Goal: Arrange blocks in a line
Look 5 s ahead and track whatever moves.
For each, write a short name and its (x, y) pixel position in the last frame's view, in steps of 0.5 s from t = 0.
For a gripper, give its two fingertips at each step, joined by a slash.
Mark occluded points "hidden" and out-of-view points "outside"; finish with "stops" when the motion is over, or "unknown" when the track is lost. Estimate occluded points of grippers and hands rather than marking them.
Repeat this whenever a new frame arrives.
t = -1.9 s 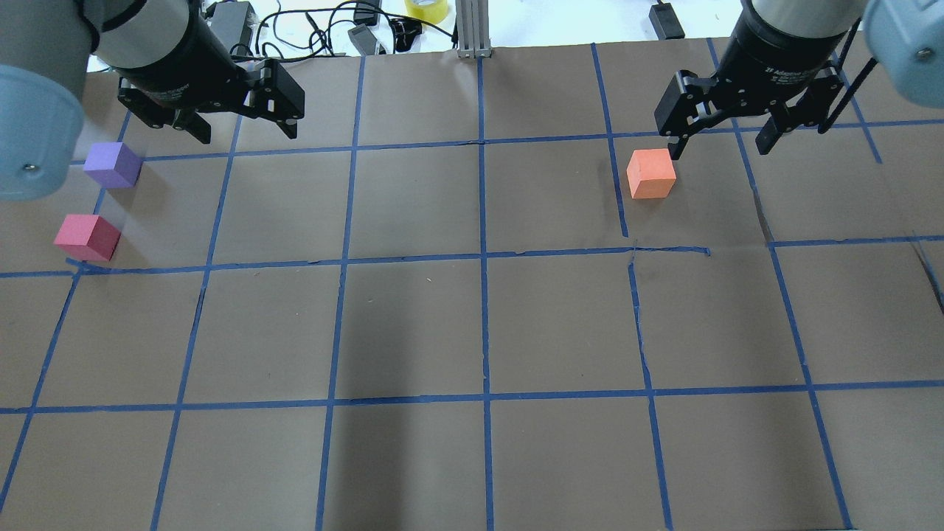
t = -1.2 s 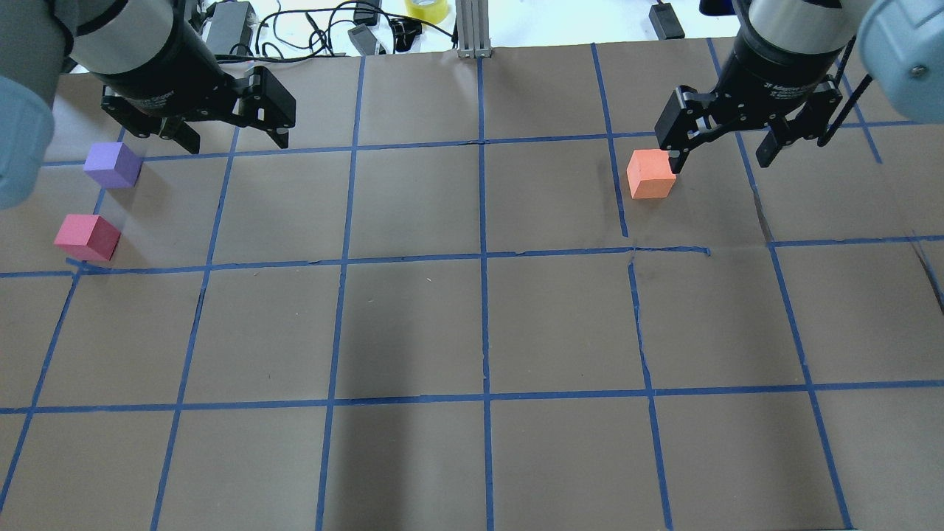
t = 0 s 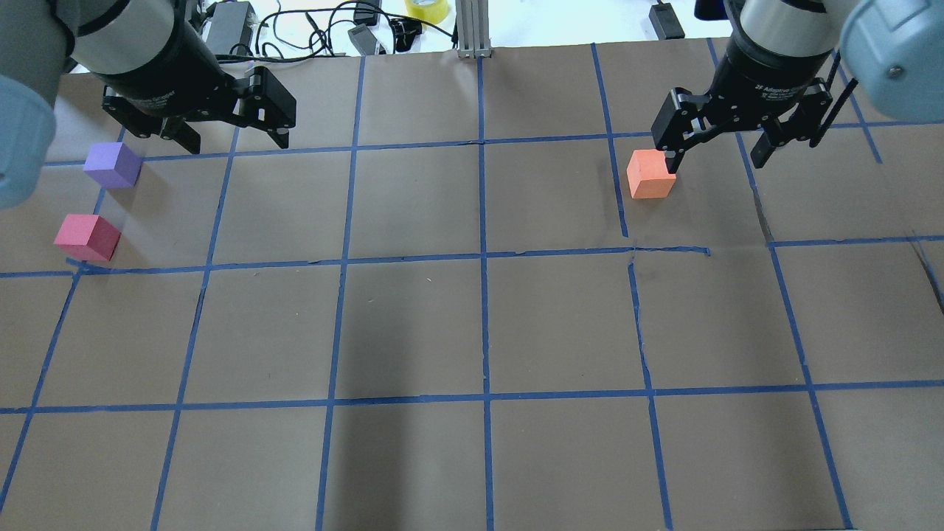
orange block: (651, 174) (651, 174) (651, 174) (651, 174) (646, 170) (637, 162) (627, 153) (605, 153) (491, 169) (460, 185) (458, 187)
robot's right gripper: (674, 168)/(752, 164) (685, 161)/(760, 155) (651, 137)/(712, 133) (631, 146)/(684, 146) (624, 165)/(673, 166) (628, 176)/(666, 175) (621, 160)/(652, 160) (550, 144)/(581, 146) (461, 171)/(492, 173) (441, 186)/(473, 188) (435, 171)/(487, 173)

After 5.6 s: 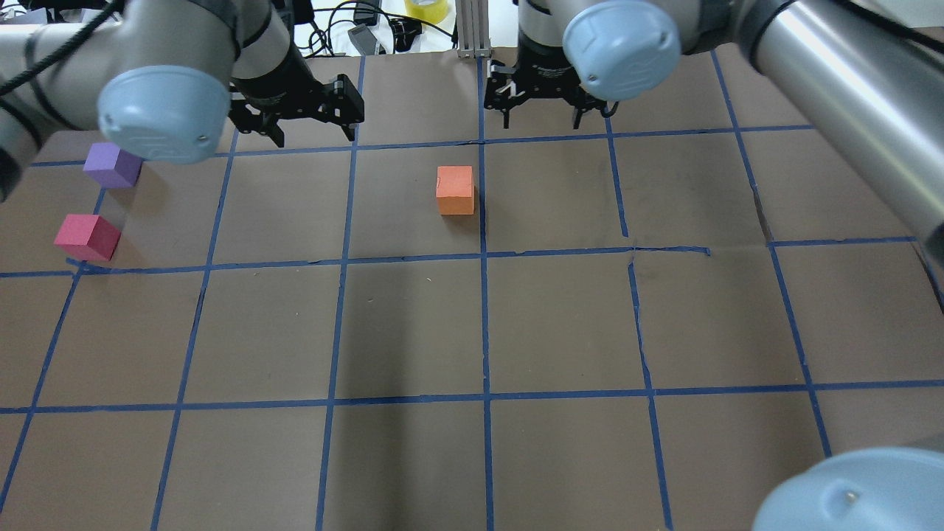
orange block: (456, 190) (456, 190) (456, 190) (456, 190) (456, 190) (456, 190) (454, 189) (438, 179) (347, 162) (199, 147) (137, 158)
robot's left gripper: (278, 141)/(343, 133) (355, 142)/(412, 137) (388, 147)/(441, 144) (405, 155)/(456, 153) (424, 173)/(474, 172) (432, 182)/(477, 183) (434, 187)/(474, 188) (419, 171)/(446, 171) (319, 144)/(345, 141) (186, 142)/(213, 141) (104, 155)/(130, 153)
robot's right gripper: (508, 124)/(571, 125) (578, 138)/(647, 136) (617, 140)/(690, 135) (639, 137)/(717, 131) (622, 142)/(697, 136) (635, 138)/(711, 133) (640, 143)/(717, 139) (645, 143)/(722, 139) stops

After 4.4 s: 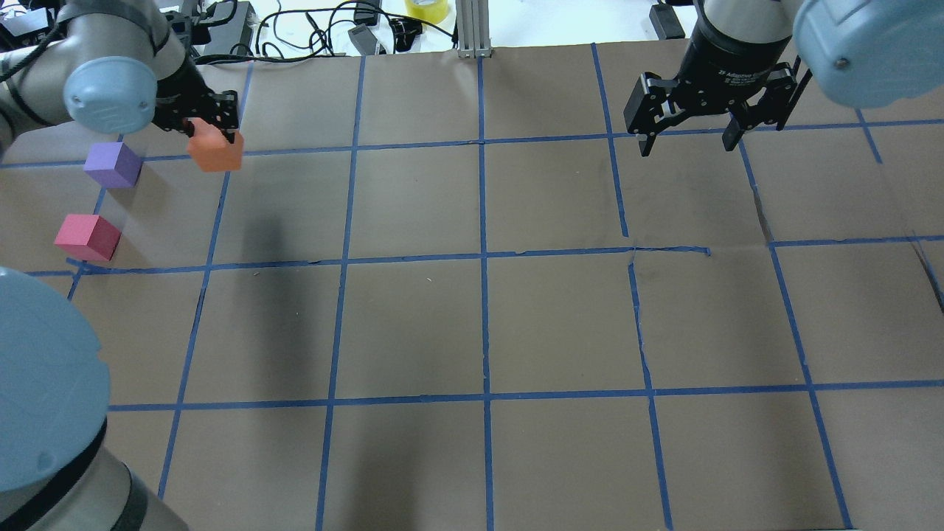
orange block: (215, 146) (145, 154) (106, 175) (87, 187) (90, 195) (96, 202) stops
robot's left gripper: (211, 140)/(239, 138) (115, 150)/(142, 149) (81, 172)/(105, 171) (74, 183)/(98, 183) (74, 193)/(98, 193) (83, 199)/(107, 199) (91, 201)/(113, 200) (78, 202)/(118, 201) (71, 200)/(114, 200) (70, 194)/(112, 195) (43, 167)/(89, 167)

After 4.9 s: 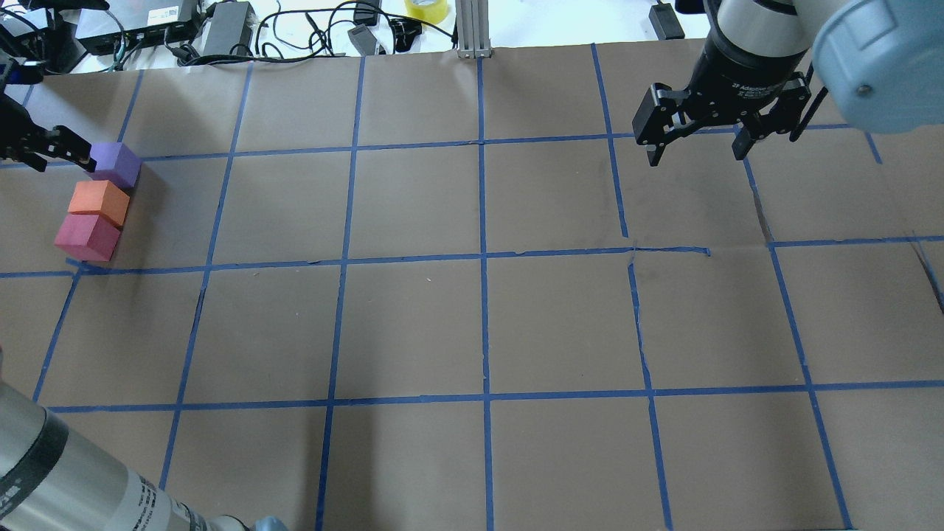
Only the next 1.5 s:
robot's left gripper: (49, 170)/(94, 170) (1, 146)/(59, 142) (145, 112)/(217, 96) (262, 140)/(337, 125)

